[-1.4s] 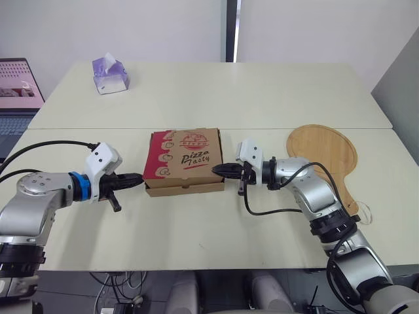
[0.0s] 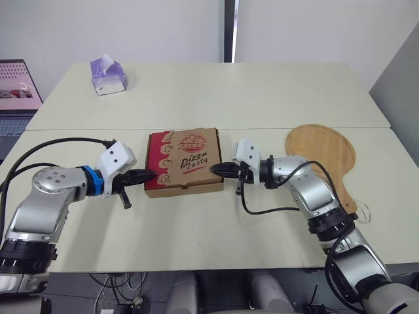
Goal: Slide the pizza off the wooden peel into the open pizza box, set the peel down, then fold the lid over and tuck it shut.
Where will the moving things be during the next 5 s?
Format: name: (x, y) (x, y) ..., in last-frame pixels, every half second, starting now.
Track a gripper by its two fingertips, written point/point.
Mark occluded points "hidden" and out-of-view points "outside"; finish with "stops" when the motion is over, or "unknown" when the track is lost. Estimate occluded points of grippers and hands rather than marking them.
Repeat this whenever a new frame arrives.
cardboard pizza box: (184, 162) (184, 162) (185, 162) (191, 165) (201, 170) (211, 175) (211, 176) stops
left gripper: (156, 173)/(156, 175) (157, 173)/(157, 176) (139, 158)/(138, 161) (137, 157)/(136, 160) (156, 171)/(155, 174) (175, 186)/(174, 189) (176, 188)/(175, 191) (177, 190)/(176, 193) (184, 195)/(183, 198) (179, 194)/(179, 196) (134, 169)/(134, 171)
right gripper: (209, 168)/(210, 170) (211, 172)/(211, 174) (220, 157)/(220, 159) (231, 155)/(231, 157) (239, 168)/(240, 170) (248, 181)/(249, 183) (246, 181)/(246, 183) (243, 181)/(243, 184) (237, 199)/(238, 201) (240, 196)/(240, 198) (291, 154)/(289, 163)

